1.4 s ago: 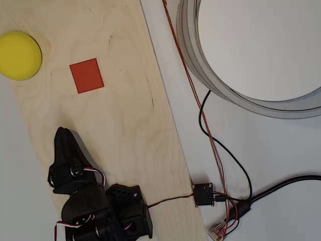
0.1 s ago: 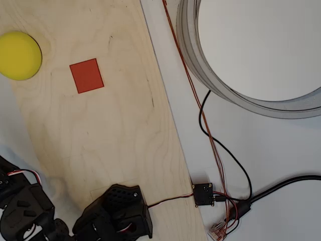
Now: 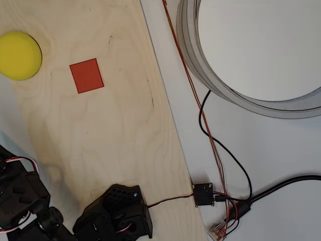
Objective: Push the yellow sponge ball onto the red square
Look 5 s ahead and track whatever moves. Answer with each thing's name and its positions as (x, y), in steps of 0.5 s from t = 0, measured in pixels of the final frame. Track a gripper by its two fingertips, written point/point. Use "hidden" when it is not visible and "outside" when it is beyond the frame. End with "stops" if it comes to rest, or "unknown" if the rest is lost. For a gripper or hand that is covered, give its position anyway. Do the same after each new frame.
gripper: outside outside outside outside outside outside outside outside (6, 63)/(6, 63) outside outside

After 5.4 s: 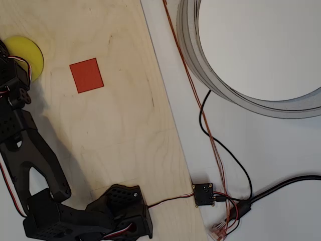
yellow sponge ball: (20, 60) (20, 60) (24, 69) (32, 84) (38, 93) stops
gripper: outside (3, 41)/(3, 40) (12, 53)/(11, 52) (22, 71)/(20, 69) (8, 69)/(6, 66) outside outside (3, 92)/(2, 90) (7, 93)/(5, 91) (16, 84)/(15, 82) (7, 92)/(5, 90)

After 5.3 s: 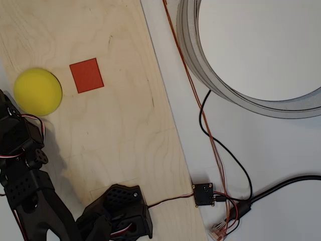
yellow sponge ball: (38, 92) (38, 92) (39, 91) (45, 87) (57, 81) (72, 73) (79, 71) (82, 70) stops
gripper: (2, 94)/(0, 92) (2, 94)/(1, 92) (6, 94)/(5, 92) (16, 86)/(14, 84) (28, 80)/(27, 79) (42, 72)/(41, 70) (52, 68)/(51, 67) (55, 67)/(55, 66) (39, 59)/(38, 58) (58, 29)/(57, 27) (62, 14)/(61, 13)

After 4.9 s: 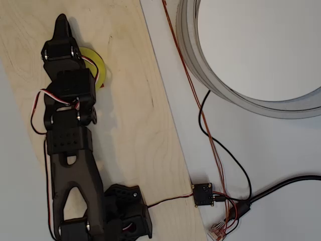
yellow sponge ball: (82, 70) (82, 70) (82, 70) (85, 74) (85, 77) stops
gripper: (64, 17)/(63, 15) (55, 20)/(55, 18) (61, 22)/(61, 20) (70, 32)/(70, 30) (69, 31)/(69, 29) (31, 6)/(30, 5) (23, 3)/(23, 3) outside outside outside outside

